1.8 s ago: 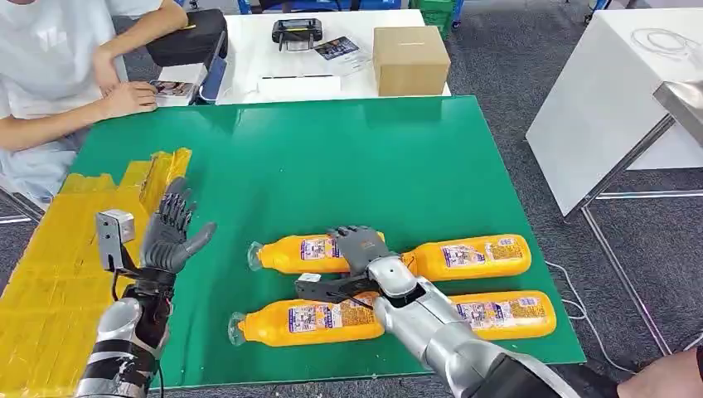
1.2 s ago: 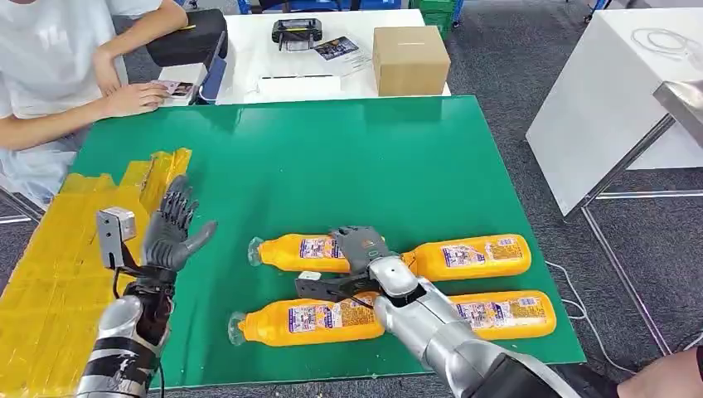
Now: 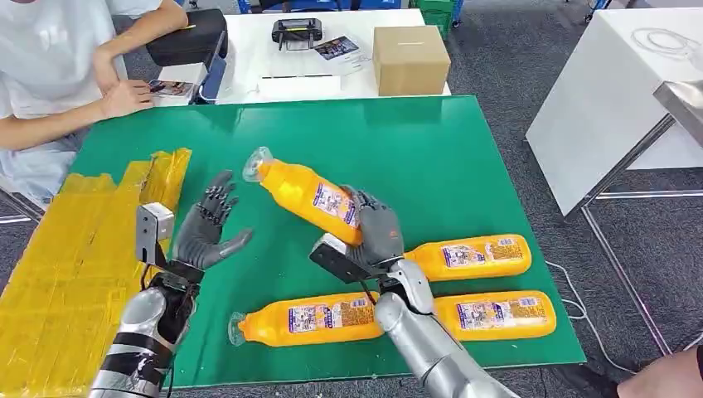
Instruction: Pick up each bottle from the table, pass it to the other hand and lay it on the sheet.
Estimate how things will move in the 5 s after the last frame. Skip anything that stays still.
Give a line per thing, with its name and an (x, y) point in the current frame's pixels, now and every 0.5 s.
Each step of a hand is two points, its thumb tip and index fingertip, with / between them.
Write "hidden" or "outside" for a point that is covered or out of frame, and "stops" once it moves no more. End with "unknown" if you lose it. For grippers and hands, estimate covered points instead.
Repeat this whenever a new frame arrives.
orange detergent bottle: (319, 201) (299, 201) (292, 204) (284, 206) (267, 220) (263, 222) (263, 220) (263, 218) (253, 210) (196, 191) (152, 221)
left robot hand: (252, 233)/(230, 173) (272, 245)/(255, 184) (285, 253)/(267, 192) (287, 253)/(269, 192) (288, 249)/(281, 177) (288, 245)/(281, 178) (288, 240)/(279, 184) (289, 235)/(276, 191) (281, 224)/(266, 184) (234, 198)/(204, 177) (176, 237)/(166, 196)
right robot hand: (335, 239)/(343, 187) (315, 244)/(324, 189) (302, 246)/(317, 195) (295, 251)/(310, 197) (277, 266)/(295, 213) (273, 268)/(291, 216) (273, 266)/(290, 215) (272, 264)/(289, 215) (272, 270)/(277, 202) (284, 265)/(303, 186) (296, 257)/(326, 175)

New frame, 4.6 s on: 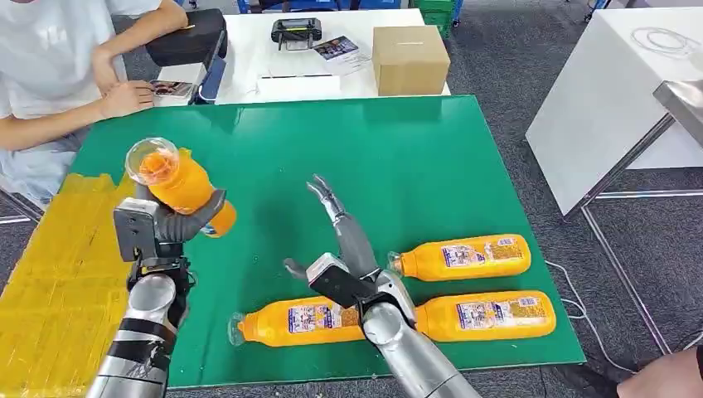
orange detergent bottle: (182, 187) (145, 230) (108, 244) (108, 239) (125, 245) (137, 251) (141, 248) stops
left robot hand: (223, 192)/(189, 176) (165, 248)/(160, 201) (141, 262)/(134, 213) (141, 255)/(139, 207) (154, 261)/(159, 216) (159, 269)/(168, 224) (159, 268)/(167, 216) (162, 266)/(166, 211) (165, 263)/(159, 211) (167, 253)/(138, 197) (170, 242)/(116, 184)
right robot hand: (287, 263)/(310, 183) (299, 256)/(330, 173) (301, 257)/(333, 170) (291, 261)/(319, 171) (280, 268)/(304, 175) (274, 272)/(295, 179) (274, 272)/(293, 180) (274, 273)/(294, 182) (277, 280)/(291, 191) (281, 304)/(276, 224) (286, 328)/(261, 256)
human hand on the left: (147, 82)/(155, 95) (148, 82)/(156, 95) (146, 85)/(154, 97) (147, 85)/(155, 97) (147, 85)/(154, 97) (148, 85)/(156, 97) (149, 86)/(157, 97) (149, 86)/(157, 97) (147, 89)/(154, 100) (132, 105)/(140, 117) (118, 121)/(126, 135)
human hand on the right: (118, 79)/(112, 93) (118, 79)/(112, 93) (116, 81)/(111, 97) (117, 81)/(112, 97) (118, 81)/(112, 97) (118, 81)/(113, 97) (119, 82)/(114, 97) (119, 82)/(114, 97) (123, 78)/(118, 92) (142, 60)/(143, 71) (162, 42)/(169, 49)

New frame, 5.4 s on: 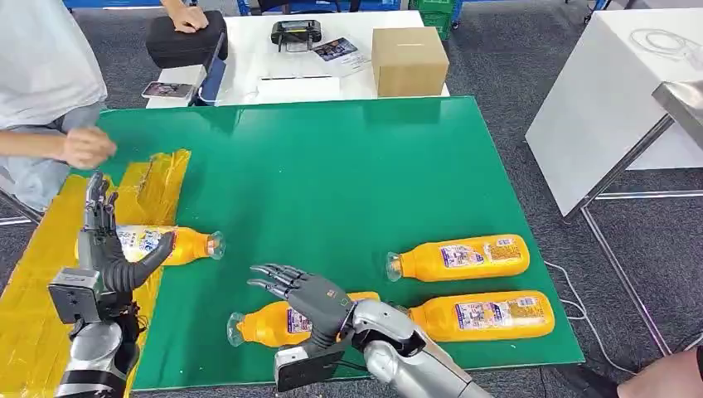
orange detergent bottle: (145, 245) (87, 237) (107, 158) (167, 87) stops
orange detergent bottle: (311, 320) (311, 320) (312, 319) (315, 311) (319, 299) (320, 294) (324, 285) (328, 271) (331, 257) (335, 244) (342, 235)
left robot hand: (171, 234)/(99, 174) (179, 236)/(110, 166) (179, 239)/(109, 166) (179, 243)/(109, 170) (181, 246)/(111, 173) (184, 247)/(113, 175) (186, 248)/(117, 175) (189, 249)/(124, 177) (197, 251)/(135, 181) (212, 257)/(161, 188) (252, 272)/(232, 199)
right robot hand: (290, 347)/(248, 283) (303, 358)/(259, 299) (314, 355)/(274, 298) (322, 342)/(288, 285) (326, 327)/(298, 269) (328, 320)/(304, 262) (332, 310)/(312, 257) (333, 297)/(318, 252) (334, 286)/(332, 237) (337, 275)/(347, 222) (341, 268)/(361, 216)
human hand on the left: (107, 134)/(115, 148) (84, 208)/(54, 245) (120, 160)/(107, 185) (157, 101)/(171, 112) (144, 86)/(153, 95) (146, 84)/(156, 97) stops

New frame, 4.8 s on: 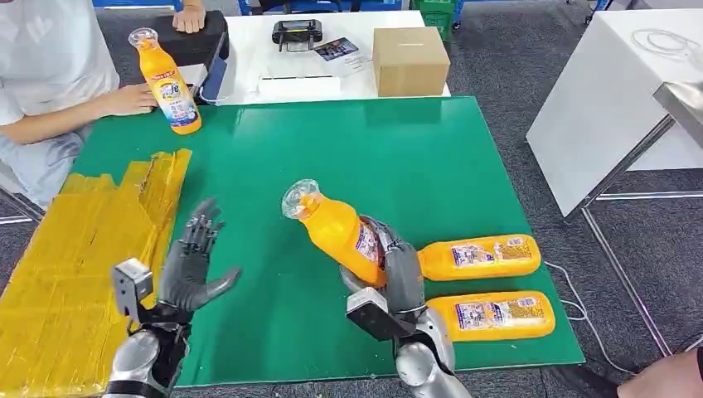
orange detergent bottle: (343, 236) (342, 233) (336, 234) (304, 237) (283, 234) (274, 230) (271, 232) (273, 234) (275, 234) (277, 235) (231, 226)
left robot hand: (239, 270)/(212, 200) (271, 273)/(262, 196) (286, 277)/(279, 197) (291, 271)/(284, 189) (290, 263)/(282, 186) (283, 259)/(272, 194) (279, 258)/(269, 193) (280, 258)/(273, 193) (283, 256)/(277, 198) (286, 255)/(281, 202) (250, 249)/(244, 197)
right robot hand: (342, 269)/(361, 217) (339, 266)/(360, 215) (337, 268)/(353, 217) (310, 275)/(323, 218) (294, 274)/(305, 213) (285, 270)/(296, 210) (282, 271)/(291, 213) (282, 273)/(291, 215) (285, 273)/(293, 216) (287, 274)/(295, 217) (311, 268)/(344, 206)
human hand on the right: (174, 25)/(183, 32) (173, 25)/(183, 32) (172, 25)/(182, 32) (172, 25)/(182, 32) (172, 25)/(182, 31) (146, 35)/(141, 41) (106, 75)/(92, 80) (97, 91)/(84, 99) (108, 85)/(98, 96) (119, 79)/(112, 93) (120, 79)/(112, 93)

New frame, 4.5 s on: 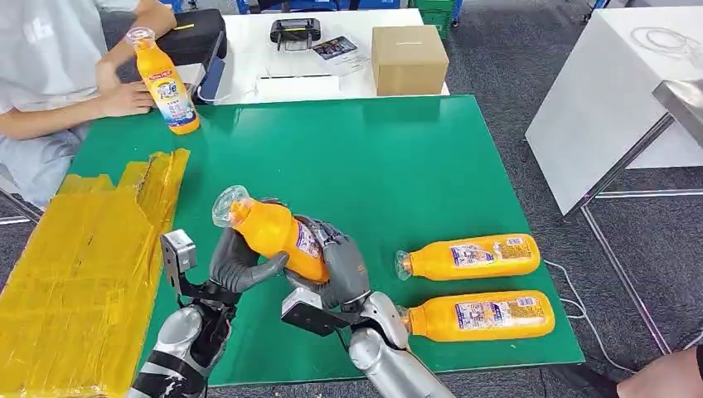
orange detergent bottle: (277, 235) (231, 226) (185, 217) (110, 228) (133, 236) (142, 246) (135, 253) (139, 244) (141, 244) (139, 244) (131, 248)
left robot hand: (286, 255)/(281, 202) (250, 249)/(244, 197) (215, 242)/(206, 192) (154, 244)/(143, 196) (170, 257)/(175, 213) (174, 267)/(182, 227) (167, 272)/(172, 229) (170, 267)/(174, 215) (169, 266)/(167, 217) (162, 261)/(114, 210) (164, 261)/(97, 210)
right robot hand: (287, 274)/(295, 217) (311, 268)/(344, 206) (335, 263)/(393, 195) (358, 257)/(432, 188) (362, 253)/(435, 181) (355, 254)/(423, 180) (351, 256)/(416, 183) (349, 256)/(415, 183) (351, 256)/(415, 183) (355, 261)/(414, 190) (367, 269)/(404, 198)
human hand on the left: (144, 84)/(155, 96) (144, 84)/(155, 96) (144, 84)/(155, 96) (144, 84)/(155, 96) (144, 84)/(155, 96) (145, 82)/(156, 96) (145, 82)/(156, 96) (146, 84)/(157, 97) (148, 86)/(158, 98) (138, 89)/(148, 103) (101, 133)/(101, 151)
human hand on the right: (119, 79)/(112, 93) (120, 79)/(112, 93) (120, 79)/(113, 93) (120, 79)/(112, 93) (121, 79)/(113, 93) (121, 79)/(113, 93) (121, 79)/(113, 93) (123, 79)/(115, 93) (124, 81)/(116, 96) (124, 83)/(119, 97) (129, 92)/(132, 107)

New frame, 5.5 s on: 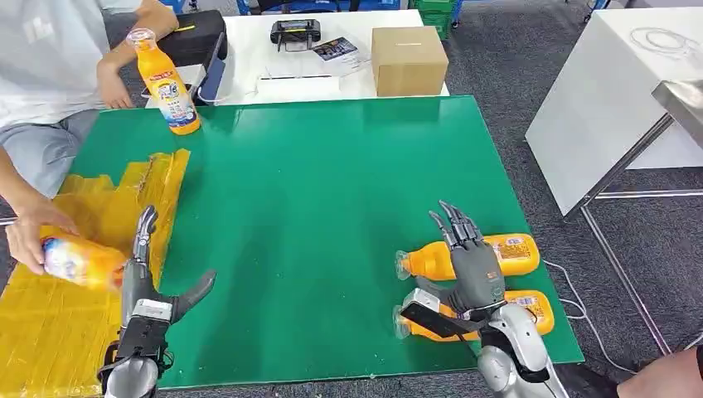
orange detergent bottle: (86, 263) (33, 187) (138, 119) (143, 114) (150, 111) (165, 110) (178, 110) stops
orange detergent bottle: (472, 257) (472, 257) (472, 257) (472, 255) (471, 249) (470, 243) (454, 229) (416, 208) (370, 203) (317, 210) (287, 217)
left robot hand: (213, 273)/(152, 207) (225, 270)/(168, 200) (230, 267)/(174, 196) (232, 264)/(176, 193) (234, 262)/(179, 191) (235, 262)/(181, 190) (248, 266)/(202, 190) (274, 268)/(243, 187) (289, 258)/(267, 179) (298, 249)/(283, 171) (301, 250)/(288, 170)
right robot hand: (416, 279)/(431, 212) (445, 275)/(457, 209) (461, 272)/(462, 210) (476, 271)/(479, 217) (489, 270)/(492, 224) (493, 269)/(497, 228) (480, 262)/(484, 216) (441, 252)/(450, 198) (391, 249)/(409, 195) (342, 257)/(358, 201) (313, 265)/(327, 209)
human hand on the left: (76, 230)/(42, 270) (77, 196)/(59, 234) (141, 144)/(152, 162) (145, 140)/(162, 157) (152, 137)/(174, 155) (165, 138)/(190, 157) (162, 115)/(181, 131) (142, 79)/(150, 90) stops
human hand on the right: (129, 92)/(132, 107) (127, 91)/(131, 107) (124, 86)/(122, 103) (123, 86)/(119, 104) (123, 87)/(121, 105) (126, 89)/(127, 107) (125, 86)/(126, 102) (122, 77)/(118, 92) stops

